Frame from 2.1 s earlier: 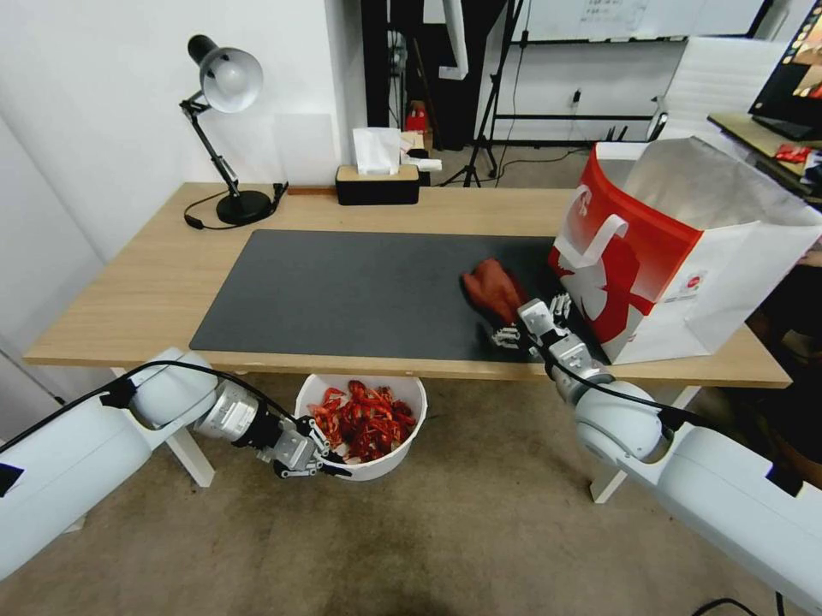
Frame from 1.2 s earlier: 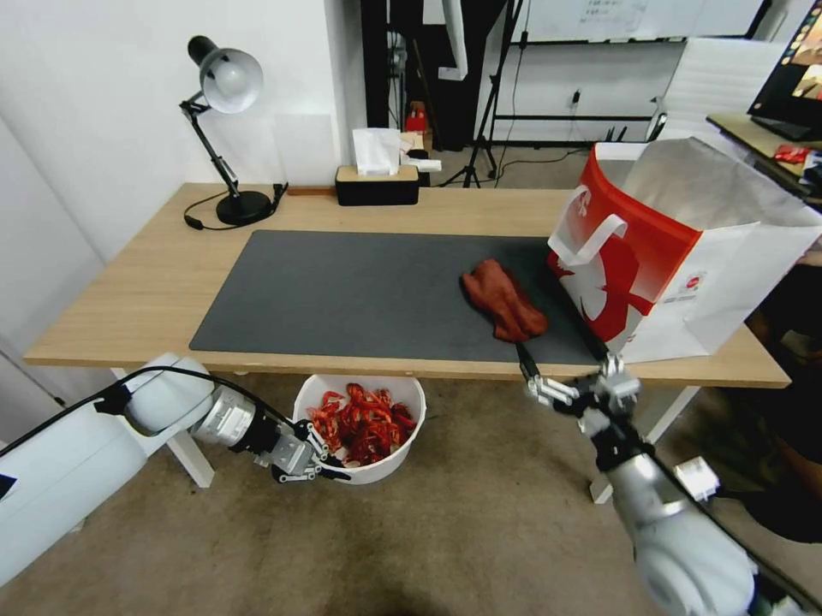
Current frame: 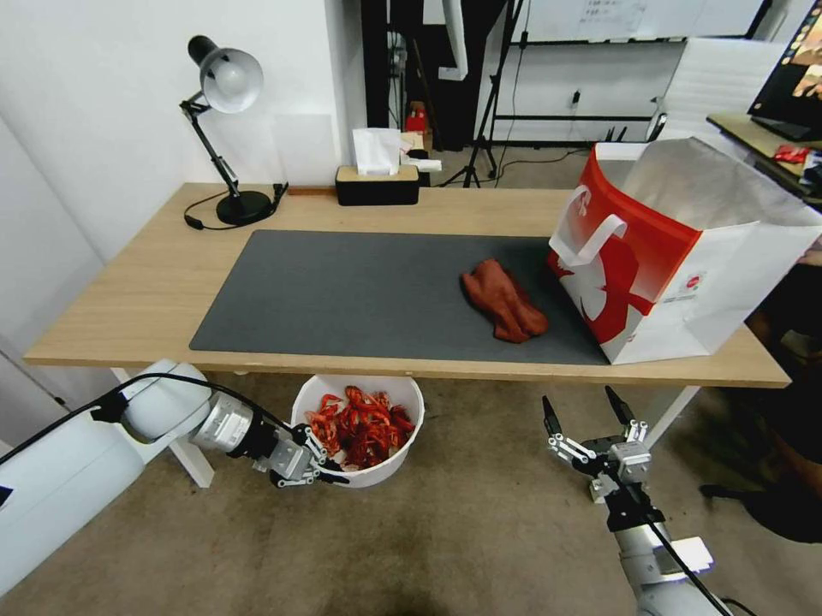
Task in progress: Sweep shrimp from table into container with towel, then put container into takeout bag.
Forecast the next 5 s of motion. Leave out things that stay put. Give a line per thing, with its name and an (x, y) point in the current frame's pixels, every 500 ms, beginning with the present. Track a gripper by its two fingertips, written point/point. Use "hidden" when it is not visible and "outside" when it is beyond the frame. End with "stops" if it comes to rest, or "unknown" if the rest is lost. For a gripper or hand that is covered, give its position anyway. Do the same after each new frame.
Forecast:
white plastic container of shrimp: (358, 427) (346, 413) (334, 398) (327, 367) (327, 300) (405, 253) (486, 189) (555, 148) (616, 124) (682, 109) (719, 119)
robot's left gripper: (345, 478)/(345, 478) (320, 514)/(320, 514) (306, 514)/(306, 514) (308, 432)/(308, 432) (325, 361)/(325, 361) (389, 313)/(389, 313) (463, 239)/(462, 239) (529, 198)/(529, 198) (602, 176)/(602, 176) (654, 159)/(654, 159) (695, 171)/(695, 171)
robot's right gripper: (608, 390)/(547, 400) (604, 386)/(545, 396) (598, 384)/(541, 395) (592, 379)/(536, 391) (589, 373)/(533, 384) (597, 369)/(540, 379) (599, 366)/(543, 376) (597, 363)/(543, 372) (593, 361)/(540, 370) stops

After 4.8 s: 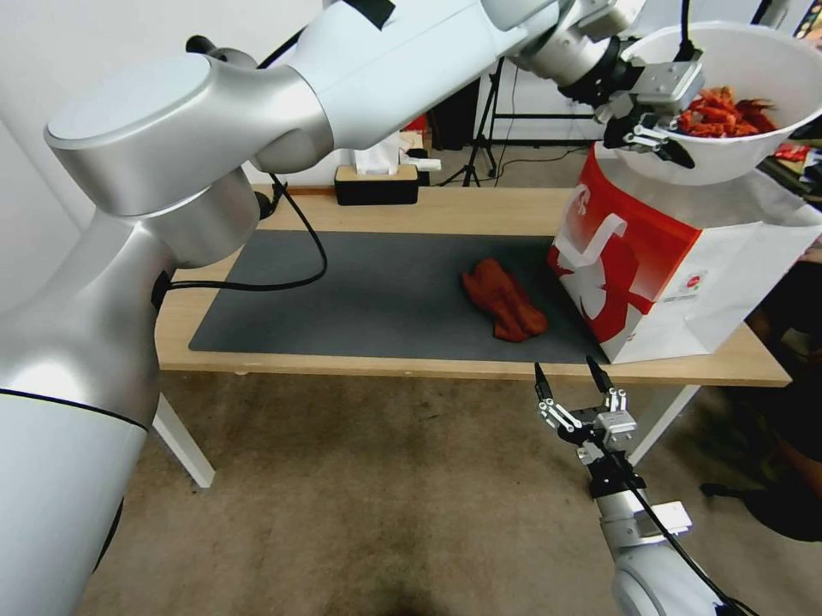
white plastic container of shrimp: (717, 104) (722, 141) (706, 168) (689, 195) (673, 222) (663, 226) stops
robot's left gripper: (690, 163)/(690, 163) (701, 194)/(701, 194) (689, 213)/(688, 213) (699, 203)/(691, 217) (742, 154)/(707, 215) (627, 56)/(622, 134) (400, 21)/(442, 79) (211, 87)/(277, 132) (153, 290)/(227, 302) (175, 346)/(247, 351) (204, 380)/(271, 385)
robot's right gripper: (590, 360)/(539, 368) (587, 358)/(537, 365) (583, 358)/(533, 365) (579, 359)/(530, 366) (575, 361)/(529, 367) (578, 362)/(532, 368) (576, 362)/(531, 368) (571, 365)/(526, 371) (568, 373)/(516, 380) (576, 389)/(516, 395) (588, 405)/(526, 410)

